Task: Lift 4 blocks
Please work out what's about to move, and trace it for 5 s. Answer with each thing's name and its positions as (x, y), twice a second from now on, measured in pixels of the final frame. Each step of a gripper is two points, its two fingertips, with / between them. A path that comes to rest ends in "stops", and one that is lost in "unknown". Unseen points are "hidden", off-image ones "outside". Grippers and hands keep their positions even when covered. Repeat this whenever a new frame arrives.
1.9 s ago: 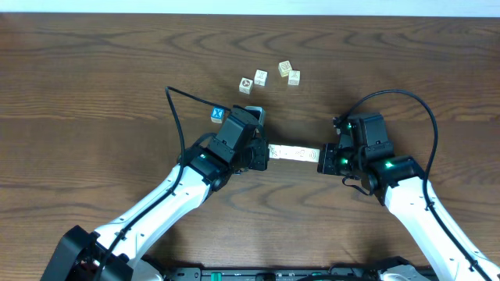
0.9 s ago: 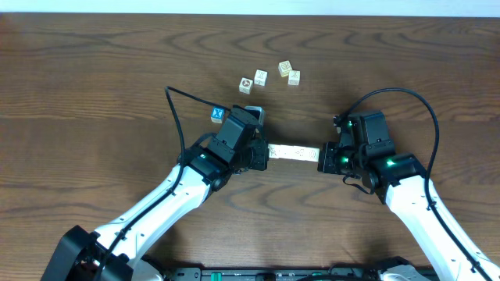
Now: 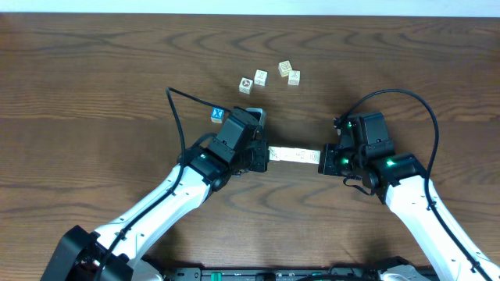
robot's left gripper: (271, 149)/(272, 150) (271, 150)/(272, 151) (271, 150)/(272, 151) (271, 151)/(272, 151) (272, 153)/(273, 153) (272, 153)/(273, 153) (271, 157)/(272, 157) (271, 158)/(272, 158) (272, 159)/(273, 160) stops

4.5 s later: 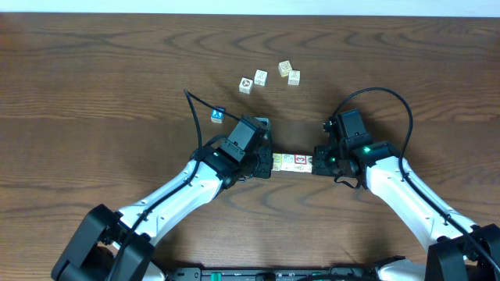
robot's left gripper: (272, 160)/(274, 160) (271, 163)/(272, 163) (271, 164)/(272, 164) (270, 164)/(272, 165) (270, 165)/(271, 165) (267, 166)/(268, 166) (266, 167)/(267, 167) (266, 167)/(267, 167) (263, 165)/(264, 165) (229, 124)/(244, 126) (184, 101)/(217, 102)
robot's right gripper: (317, 163)/(317, 163) (317, 163)/(317, 163) (315, 165)/(315, 165) (315, 163)/(315, 163) (315, 164)/(315, 164) (310, 165)/(310, 165) (310, 167)/(310, 167) (311, 172)/(311, 172) (318, 173)/(318, 173) (317, 126)/(339, 129) (322, 100)/(360, 101)

